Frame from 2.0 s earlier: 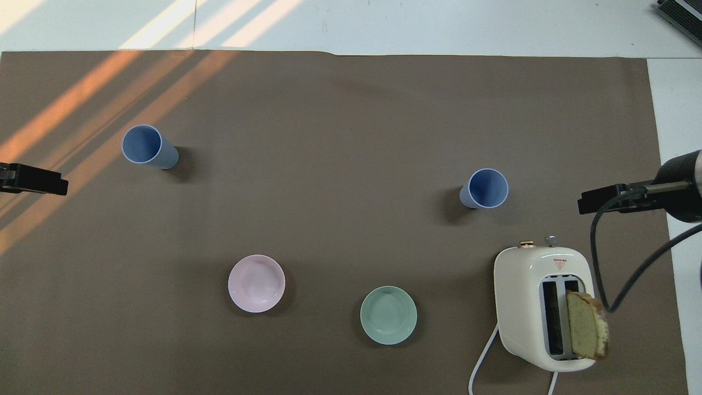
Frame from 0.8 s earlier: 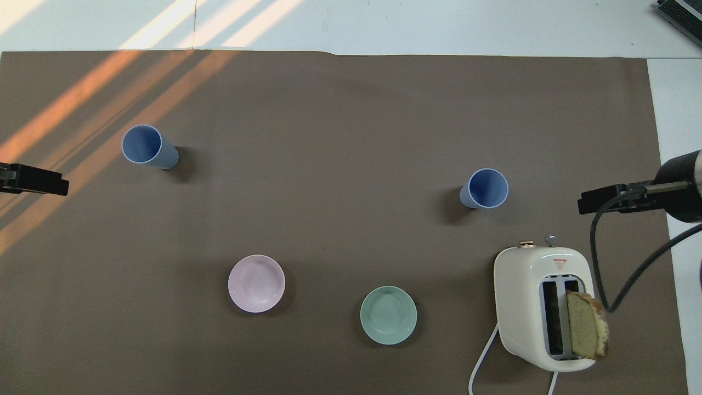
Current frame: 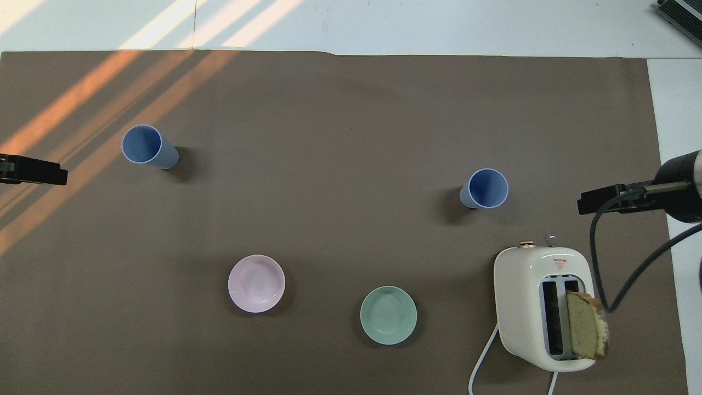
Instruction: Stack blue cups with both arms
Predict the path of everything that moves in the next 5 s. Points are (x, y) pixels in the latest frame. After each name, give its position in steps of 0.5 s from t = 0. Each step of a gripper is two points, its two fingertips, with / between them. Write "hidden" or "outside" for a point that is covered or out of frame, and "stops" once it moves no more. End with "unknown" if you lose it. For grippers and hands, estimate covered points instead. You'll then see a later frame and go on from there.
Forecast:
robot's left gripper: (59, 176)/outside (65, 175)/(1, 169) (63, 170)/(0, 164) (64, 160)/(2, 154) (63, 157)/(1, 150) (71, 157)/(10, 150) (106, 136)/(55, 130) (125, 128)/(81, 123) (129, 127)/(89, 121) (141, 138)/(108, 132) (134, 145)/(132, 144)

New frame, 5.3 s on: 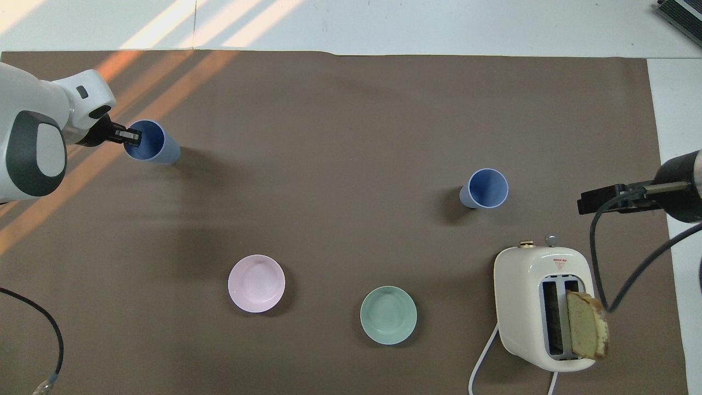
blue cup: (151, 143) (242, 162) (315, 189) (322, 194) stops
blue cup: (484, 189) (484, 189) (484, 189) (484, 189) (484, 189) (484, 189) (484, 189) (477, 186) (478, 173) (448, 162) (385, 166)
robot's left gripper: (136, 139)/(134, 138) (243, 152)/(241, 151) (306, 189)/(304, 189) (318, 194)/(293, 190) (246, 174)/(199, 169) (130, 162)/(74, 154) (97, 154)/(37, 146) (90, 172)/(29, 164) (83, 172)/(20, 164) stops
robot's right gripper: (645, 204)/(585, 208) (645, 204)/(585, 208) (645, 204)/(585, 208) (644, 204)/(585, 208) (623, 204)/(569, 206) (567, 184)/(522, 186) (522, 184)/(483, 186) (501, 187)/(487, 186) (498, 177)/(496, 177) (475, 163)/(473, 163) (404, 173)/(402, 173)

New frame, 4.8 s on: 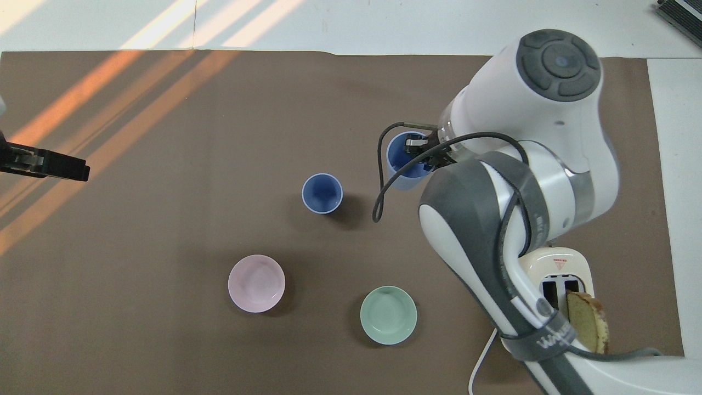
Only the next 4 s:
blue cup: (409, 160) (357, 172) (319, 183) (317, 186) (321, 192) stops
robot's right gripper: (433, 166)/(431, 165) (382, 179)/(380, 178) (344, 189)/(342, 189) (339, 188)/(337, 188) (361, 186)/(330, 179) (489, 163)/(432, 152) (621, 174)/(552, 167) outside/(647, 172) (685, 184)/(621, 179)

